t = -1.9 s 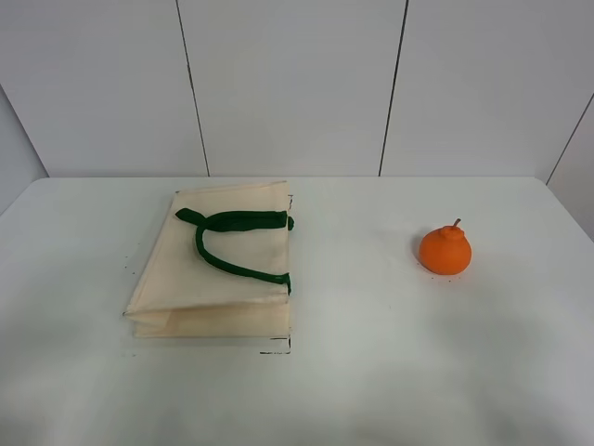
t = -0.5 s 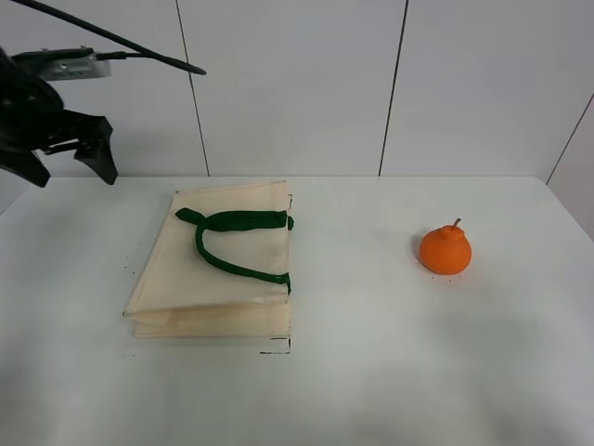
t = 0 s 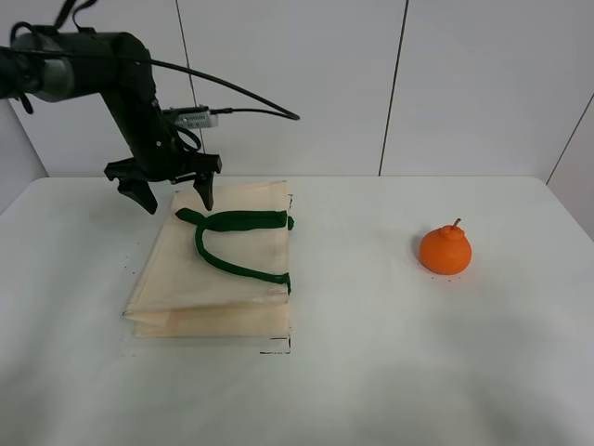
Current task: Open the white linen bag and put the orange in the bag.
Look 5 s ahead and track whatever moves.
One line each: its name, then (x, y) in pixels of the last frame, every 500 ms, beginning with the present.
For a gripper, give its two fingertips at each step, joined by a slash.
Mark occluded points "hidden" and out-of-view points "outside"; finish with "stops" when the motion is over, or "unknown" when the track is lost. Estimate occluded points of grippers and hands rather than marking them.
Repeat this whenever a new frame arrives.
white linen bag with green handles: (217, 262) (217, 262) (217, 262) (217, 261) (216, 256) (212, 236) (212, 229) (216, 227) stops
orange with stem: (445, 251) (445, 251) (445, 251) (445, 251) (445, 251) (445, 251) (445, 251) (445, 251) (446, 251) (445, 248) (400, 182)
left gripper: (152, 214)/(209, 210) (178, 239)/(229, 237) (198, 252)/(224, 250) (207, 237)/(217, 236) (197, 180)/(205, 180) (171, 90)/(181, 91) (164, 57)/(174, 58) (167, 56)/(177, 57) (169, 59)/(179, 60) stops
right gripper: outside outside outside outside outside outside (483, 203)/(550, 203) (449, 219)/(509, 216) (421, 245)/(476, 240) (423, 252)/(469, 246) (387, 183)/(421, 177)

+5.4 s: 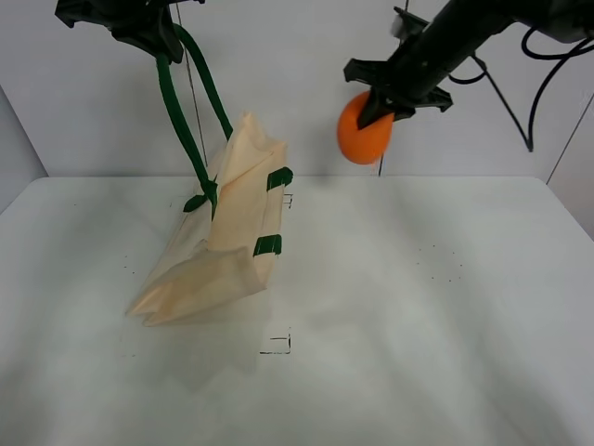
orange with stem: (365, 128) (280, 167) (241, 191) (239, 193) (230, 200) (228, 221) (227, 236) stops
right gripper: (359, 128)/(383, 121) (278, 166)/(297, 159) (238, 189)/(255, 182) (234, 191)/(252, 185) (238, 190)/(265, 183) (265, 195)/(309, 184) (320, 190)/(375, 180) (405, 169)/(461, 170) (419, 168)/(475, 170) (431, 180)/(493, 178) (521, 266)/(592, 268)

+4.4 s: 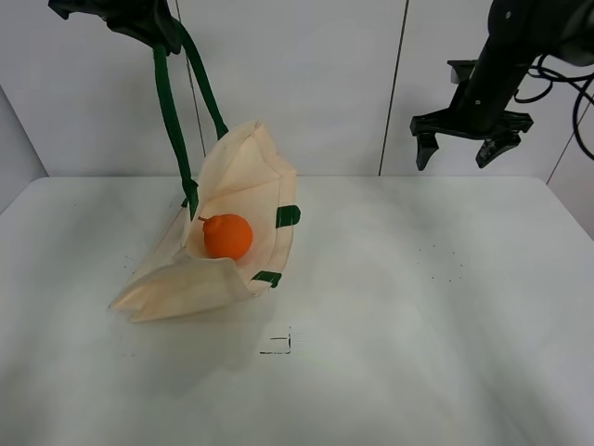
white linen bag with green handles: (219, 231) (219, 231) (219, 231) (219, 231) (219, 231) (219, 231) (221, 247) (224, 262) stops
left gripper: (167, 53)/(177, 54) (167, 53)/(177, 54) (167, 53)/(177, 54) (167, 53)/(177, 54) (167, 53)/(177, 54) (167, 53)/(177, 54) (196, 117)/(207, 117) (211, 179)/(230, 179) (162, 177)/(204, 179) (92, 184)/(138, 181) (46, 215)/(94, 211)
right gripper: (420, 170)/(480, 167) (511, 252)/(590, 254) (584, 381)/(592, 384) outside outside outside outside outside outside outside outside

